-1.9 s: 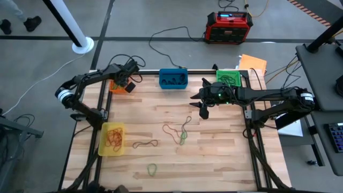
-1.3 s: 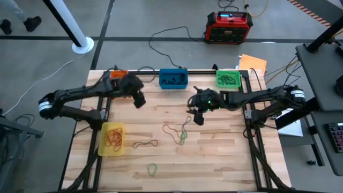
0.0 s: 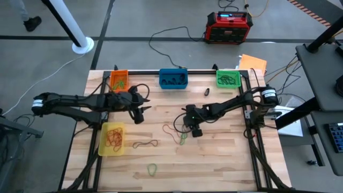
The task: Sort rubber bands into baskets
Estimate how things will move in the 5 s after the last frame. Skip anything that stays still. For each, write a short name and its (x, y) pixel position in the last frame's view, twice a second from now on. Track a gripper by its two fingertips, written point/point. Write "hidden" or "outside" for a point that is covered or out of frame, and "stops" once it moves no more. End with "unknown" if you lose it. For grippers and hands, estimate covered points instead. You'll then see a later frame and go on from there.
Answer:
robot's left gripper: (150, 101)/(151, 106) (153, 103)/(154, 108) (153, 103)/(154, 107) (154, 102)/(155, 107) (155, 101)/(156, 106) (155, 101)/(156, 106) (156, 101)/(157, 105) (156, 101)/(157, 106) (159, 108)/(159, 113) (164, 121)/(164, 125) (167, 125)/(166, 131)
robot's right gripper: (186, 126)/(185, 122) (187, 127)/(185, 122) (185, 127)/(185, 127) (179, 121)/(179, 121) (177, 105)/(177, 105) (209, 73)/(209, 73) (230, 73)/(230, 73) (227, 75)/(227, 75) (221, 74)/(225, 72) (212, 77)/(218, 74) (204, 86)/(209, 82)

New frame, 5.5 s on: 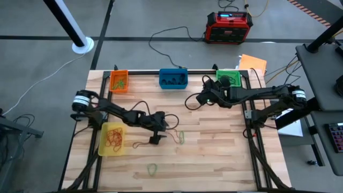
red rubber band: (172, 133) (172, 133) (173, 134) (173, 135) (173, 135) (173, 135) (173, 134) (173, 134) (169, 135) (159, 136) (134, 132)
robot's left gripper: (169, 127)/(167, 137) (169, 126)/(167, 135) (168, 132)/(168, 133) (173, 131)/(173, 131) (167, 127)/(167, 129) (167, 125)/(166, 133) (166, 128)/(166, 130) (168, 131)/(168, 131) (170, 132)/(170, 132) (155, 131)/(155, 131) (128, 127)/(128, 127)

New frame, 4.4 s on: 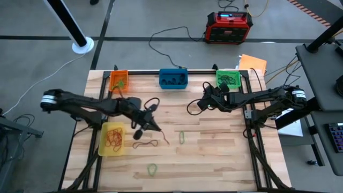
red rubber band: (165, 137) (137, 132) (123, 131) (120, 133) (117, 136) (114, 138) hidden hidden (135, 133) (132, 134) (127, 135)
yellow basket: (112, 139) (112, 139) (112, 139) (112, 139) (112, 139) (112, 139) (121, 138) (131, 137) (132, 136) (129, 137) (125, 137)
robot's left gripper: (161, 131)/(161, 131) (134, 128)/(134, 128) (110, 131)/(110, 131) (108, 132)/(108, 132) (104, 133)/(104, 133) (109, 133)/(110, 134) (116, 124)/(119, 131) (142, 124)/(142, 132) (150, 122)/(149, 129) (152, 125)/(152, 126) (138, 120)/(138, 120)
robot's right gripper: (204, 93)/(209, 89) (203, 93)/(208, 89) (203, 93)/(207, 89) (203, 93)/(207, 89) (202, 93)/(207, 90) (202, 94)/(207, 90) (201, 96)/(206, 92) (196, 105)/(199, 100) (194, 105)/(198, 100) stops

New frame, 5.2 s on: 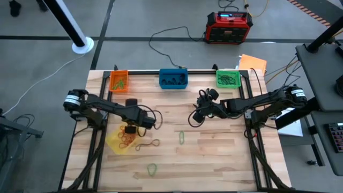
red rubber band: (125, 136) (125, 135) (124, 134) (119, 134) (116, 134) stops
yellow basket: (123, 138) (123, 138) (121, 138) (116, 137) stops
robot's left gripper: (131, 114)/(131, 114) (151, 131)/(151, 131) (144, 133)/(144, 133) (135, 129)/(135, 129) (130, 127)/(130, 127) (144, 127)/(144, 127) (150, 139)/(150, 139) (147, 142)/(147, 145) (146, 144)/(146, 147) (150, 142)/(150, 142) (157, 132)/(157, 132)
robot's right gripper: (194, 104)/(197, 99) (193, 104)/(197, 99) (193, 104)/(196, 99) (193, 104)/(196, 99) (193, 104)/(196, 99) (193, 104)/(196, 99) (193, 105)/(196, 100) (192, 106)/(195, 101) (192, 106)/(195, 101) (191, 106)/(194, 101) (175, 121)/(175, 114)

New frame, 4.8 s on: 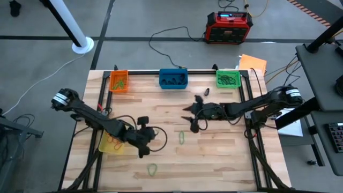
robot's left gripper: (155, 136)/(155, 136) (159, 129)/(159, 129) (161, 124)/(161, 124) (161, 117)/(161, 119) (159, 111)/(160, 117) (159, 106)/(159, 112) (157, 101)/(158, 106) (159, 104)/(159, 110) (150, 100)/(151, 106) (143, 96)/(144, 103) (143, 98)/(145, 104)
robot's right gripper: (182, 116)/(184, 110) (166, 127)/(166, 120) (162, 123)/(161, 117) (162, 118)/(162, 118) (185, 93)/(185, 93) (223, 74)/(223, 74) (224, 76)/(224, 76) (219, 77)/(223, 75) (202, 89)/(206, 87) (203, 92)/(208, 90) (203, 92)/(208, 91)

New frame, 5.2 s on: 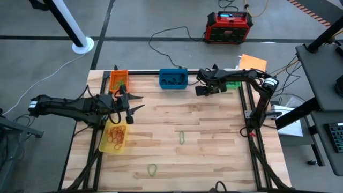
short thick black band: (207, 92) (207, 93) hidden hidden hidden (176, 83) stops
robot's left gripper: (144, 98)/(145, 105) (145, 99)/(146, 105) (148, 100)/(149, 106) (149, 100)/(150, 106) (154, 108)/(156, 114) (170, 129)/(171, 135) (181, 143)/(183, 149) (184, 141)/(187, 146) (182, 138)/(185, 142) (181, 141)/(182, 142) (178, 138)/(178, 138)
robot's right gripper: (205, 93)/(210, 93) (206, 94)/(206, 94) (188, 77)/(188, 77) (176, 72)/(177, 71) (177, 75)/(180, 70) (199, 115)/(200, 109) (213, 129)/(213, 123) (217, 130)/(217, 123) (219, 129)/(218, 123) (219, 129)/(218, 123) (216, 130)/(215, 124)

